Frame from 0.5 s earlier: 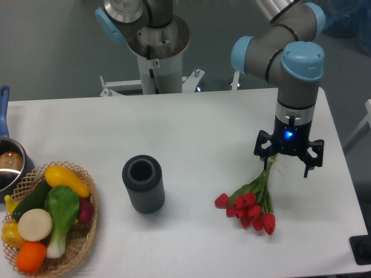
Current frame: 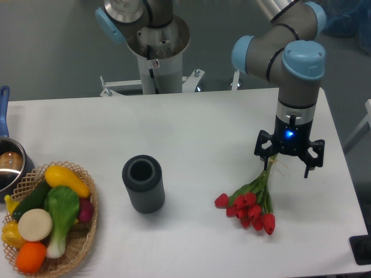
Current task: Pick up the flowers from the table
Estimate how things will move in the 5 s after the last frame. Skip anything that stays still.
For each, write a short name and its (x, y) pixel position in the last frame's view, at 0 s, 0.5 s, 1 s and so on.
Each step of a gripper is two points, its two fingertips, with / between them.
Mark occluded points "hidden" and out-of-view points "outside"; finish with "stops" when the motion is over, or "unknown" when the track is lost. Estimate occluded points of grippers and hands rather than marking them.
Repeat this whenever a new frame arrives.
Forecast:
gripper: (305, 175)/(268, 168) (298, 177)/(262, 170) (298, 182)/(263, 175) (293, 185)/(260, 176) (291, 186)/(259, 175) (281, 180)/(252, 166) (276, 172)/(250, 156) (272, 173)/(247, 157) (269, 175)/(253, 164) (266, 172)/(263, 170) (271, 176)/(270, 175)

